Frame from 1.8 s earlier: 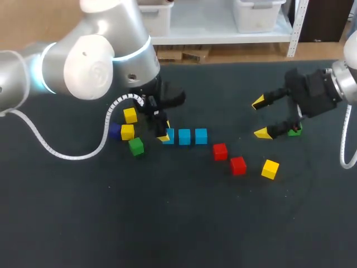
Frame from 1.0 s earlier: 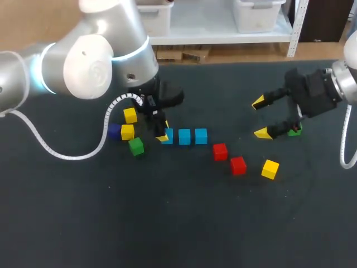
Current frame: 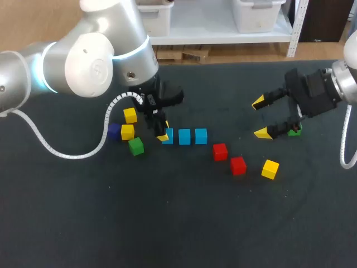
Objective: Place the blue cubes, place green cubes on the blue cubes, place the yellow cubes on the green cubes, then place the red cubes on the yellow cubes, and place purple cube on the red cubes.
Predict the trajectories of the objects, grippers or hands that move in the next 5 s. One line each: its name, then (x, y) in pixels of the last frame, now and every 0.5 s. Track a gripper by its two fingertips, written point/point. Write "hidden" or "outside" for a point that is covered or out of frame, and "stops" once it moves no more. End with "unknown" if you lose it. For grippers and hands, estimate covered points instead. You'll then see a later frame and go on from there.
green cube: (136, 146) (136, 146) (136, 146) (136, 146) (136, 146) (136, 146) (136, 146) (137, 147) (143, 142) (154, 133) (168, 128)
robot's left gripper: (166, 131)/(165, 138) (166, 129)/(165, 141) (163, 122)/(161, 143) (147, 123)/(147, 145) (135, 134)/(137, 158) (126, 138)/(133, 160) (127, 139)/(134, 158) (132, 144)/(135, 152) (136, 139)/(138, 146) (150, 126)/(150, 133) (166, 123)/(165, 130)

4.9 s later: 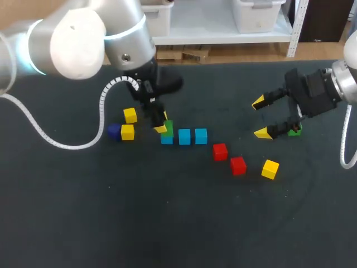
green cube: (167, 128) (171, 128) (173, 128) stops
robot's left gripper: (163, 122)/(162, 130) (169, 122)/(168, 130) (170, 121)/(169, 128) (172, 121)/(170, 128) (172, 121)/(171, 128) (171, 121)/(170, 128) (171, 121)/(170, 128) (172, 122)/(171, 129) (173, 118)/(169, 134) (167, 107)/(161, 129) (133, 105)/(122, 128)

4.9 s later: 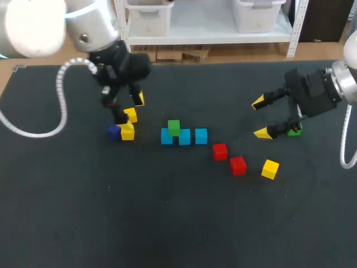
green cube: (294, 128) (294, 128) (294, 128) (294, 128) (294, 128) (294, 128) (294, 128) (293, 128) (282, 126) (254, 121) (226, 118)
robot's left gripper: (140, 105)/(130, 128) (114, 104)/(96, 129) (110, 104)/(90, 129) stops
robot's right gripper: (256, 134)/(255, 108) (256, 134)/(255, 108) (257, 133)/(255, 107) (283, 131)/(278, 101) (305, 139)/(300, 111) (307, 134)/(299, 108) (303, 137)/(295, 114) (299, 131)/(296, 122) (293, 125)/(290, 117) (258, 127)/(256, 119) (231, 117)/(230, 109)

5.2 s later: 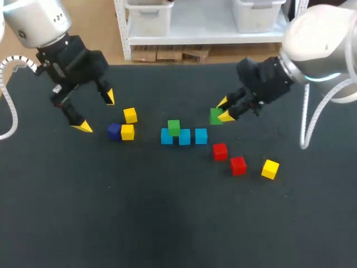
green cube: (216, 116) (200, 121) (194, 125) (195, 127) stops
robot's right gripper: (221, 118)/(220, 110) (204, 123)/(203, 115) (198, 127)/(197, 119) (199, 129)/(198, 121) stops

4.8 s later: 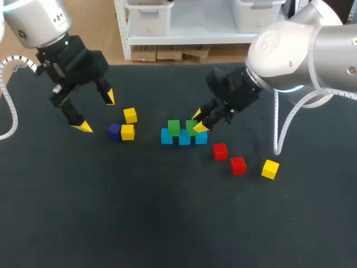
robot's left gripper: (110, 104)/(90, 129) (110, 104)/(90, 129) (110, 104)/(90, 129) (110, 104)/(90, 129) (110, 104)/(90, 129) (110, 104)/(90, 129) (110, 104)/(90, 129) (110, 104)/(90, 129) (110, 104)/(90, 129) (119, 102)/(105, 129) (139, 110)/(131, 135)
robot's right gripper: (196, 129)/(195, 122) (196, 129)/(195, 122) (197, 130)/(196, 122) (197, 131)/(196, 121) (198, 137)/(196, 117) (210, 131)/(207, 109) (230, 132)/(228, 108) (251, 129)/(248, 106) (262, 125)/(257, 100) stops

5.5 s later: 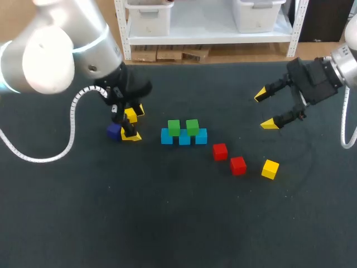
yellow cube: (128, 132) (129, 132) (130, 132) (131, 132) (142, 119) (160, 113) (180, 109) (181, 113) (183, 116) stops
robot's left gripper: (141, 115)/(137, 138) (131, 120)/(130, 142) (126, 125)/(126, 141) (128, 126)/(128, 134) (141, 112)/(139, 120) (153, 102)/(152, 109) (178, 103)/(177, 110) (184, 108)/(183, 115) (182, 111)/(181, 118) stops

